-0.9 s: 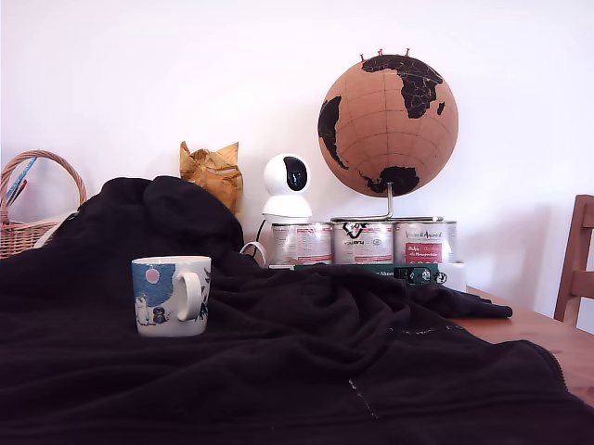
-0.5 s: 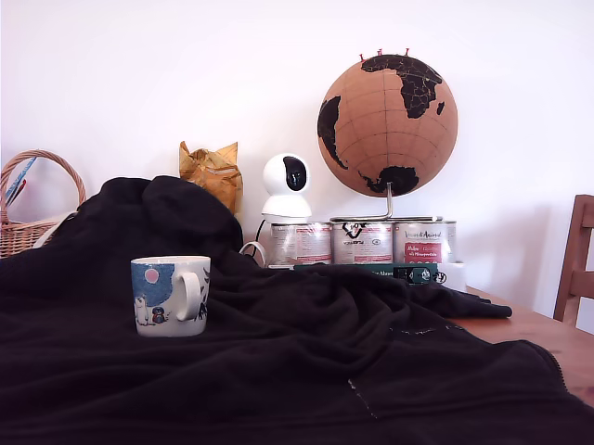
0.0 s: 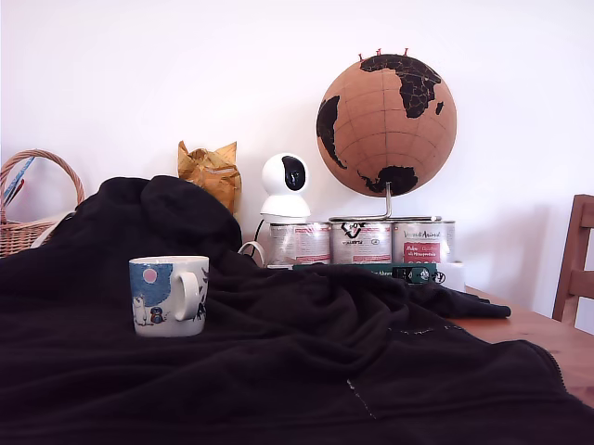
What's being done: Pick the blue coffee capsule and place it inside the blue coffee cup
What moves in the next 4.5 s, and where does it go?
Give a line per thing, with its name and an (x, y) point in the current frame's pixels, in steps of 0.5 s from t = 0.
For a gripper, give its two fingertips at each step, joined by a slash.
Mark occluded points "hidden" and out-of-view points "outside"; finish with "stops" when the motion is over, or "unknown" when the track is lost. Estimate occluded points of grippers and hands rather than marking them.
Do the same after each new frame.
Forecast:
blue coffee capsule: hidden hidden hidden hidden hidden (43, 233) (151, 205) (157, 223) hidden hidden
gripper: outside outside outside outside outside (31, 228)/(56, 218) (150, 195)/(171, 186) (151, 216)/(178, 206) (155, 200)/(174, 193) (51, 139)/(52, 139)

